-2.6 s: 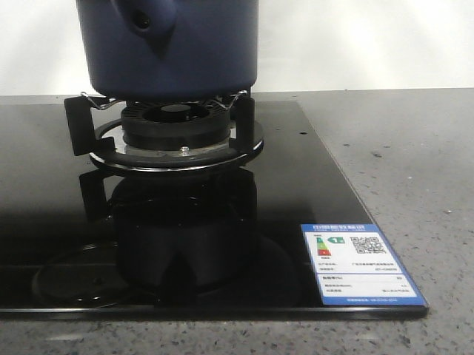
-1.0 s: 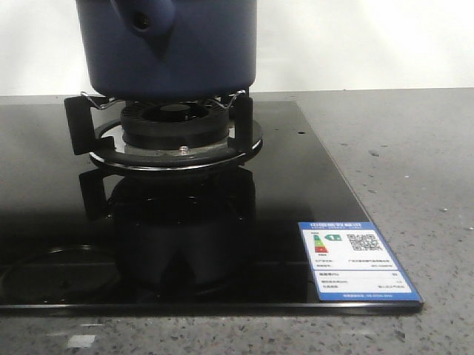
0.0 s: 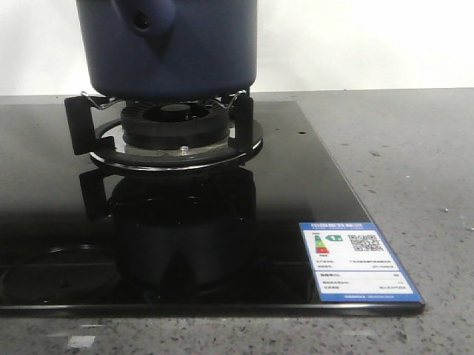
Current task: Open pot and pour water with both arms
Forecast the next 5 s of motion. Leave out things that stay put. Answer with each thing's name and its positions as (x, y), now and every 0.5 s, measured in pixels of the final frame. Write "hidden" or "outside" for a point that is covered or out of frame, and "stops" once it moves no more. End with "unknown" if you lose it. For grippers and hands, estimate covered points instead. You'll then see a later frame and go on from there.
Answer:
light blue bowl: hidden hidden hidden hidden hidden hidden (440, 22) (440, 51) (441, 95) (442, 99) (443, 103)

